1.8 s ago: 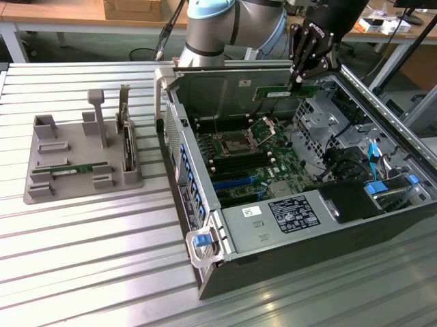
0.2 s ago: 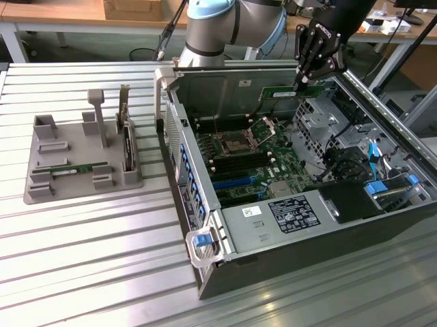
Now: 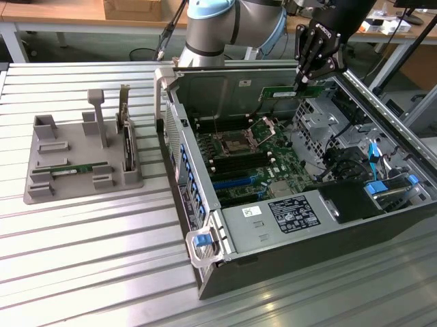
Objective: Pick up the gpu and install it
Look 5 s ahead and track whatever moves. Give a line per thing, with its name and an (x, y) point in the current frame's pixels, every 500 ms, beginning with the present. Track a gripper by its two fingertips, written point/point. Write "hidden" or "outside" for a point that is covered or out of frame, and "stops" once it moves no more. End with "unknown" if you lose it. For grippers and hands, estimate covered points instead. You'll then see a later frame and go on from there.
green RAM stick: (292, 93) (291, 93) (290, 95) (289, 97) (288, 99) (287, 101) (286, 102) (286, 104) stops
gripper: (297, 88)/(297, 89) (296, 89)/(296, 90) (295, 91)/(295, 92) (294, 93)/(295, 93) (293, 95)/(293, 96) (292, 96)/(293, 97) (292, 98)/(292, 98) (291, 99)/(291, 100) (291, 100)/(291, 101) stops

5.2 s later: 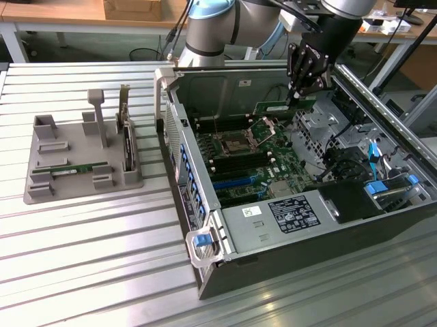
green RAM stick: (284, 107) (284, 108) (283, 110) (283, 110) (282, 111) (282, 112) (281, 113) (281, 114) stops
gripper: (289, 103)/(290, 104) (288, 104)/(289, 105) (288, 106)/(288, 106) (288, 107)/(288, 107) (287, 108)/(287, 108) (287, 108)/(287, 109) (286, 109)/(287, 110) (286, 110)/(286, 111) stops

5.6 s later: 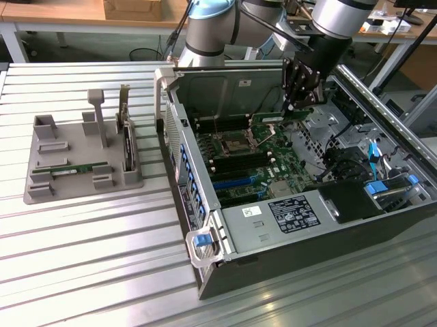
green RAM stick: (279, 118) (279, 119) (279, 120) (278, 121) (278, 122) (277, 122) (277, 124) stops
gripper: (284, 114)/(284, 115) (284, 115)/(284, 116) (283, 116)/(284, 116) (283, 117)/(283, 118) (282, 118)/(283, 119) (282, 119)/(282, 120) (281, 120)/(282, 120) stops

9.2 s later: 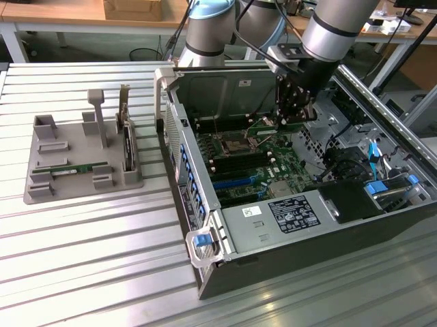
green RAM stick: (273, 131) (272, 131) (272, 132) (272, 133) (272, 134) (271, 134) (271, 135) (270, 136) (267, 139) (264, 143) (261, 146)
gripper: (278, 127)/(278, 128) (277, 128)/(278, 129) (277, 129)/(277, 129) (277, 130)/(277, 130) (277, 130)/(277, 131) (276, 131)/(277, 131) (276, 131)/(276, 132) (276, 132)/(276, 133) (275, 133)/(275, 134) (274, 138)/(274, 138) (269, 142)/(270, 143)

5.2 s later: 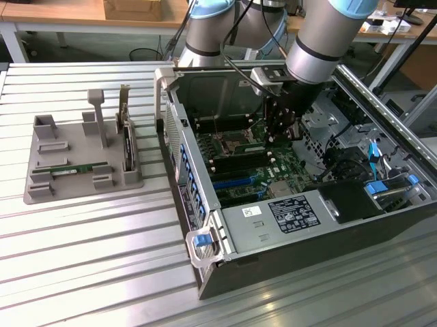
green RAM stick: (260, 147) (256, 151) (252, 154) (250, 156) (247, 159) (245, 160) stops
gripper: (265, 144)/(265, 145) (260, 148)/(260, 148) (257, 150)/(257, 151) (255, 152)/(256, 153) (253, 154)/(253, 155) (251, 156)/(251, 157) stops

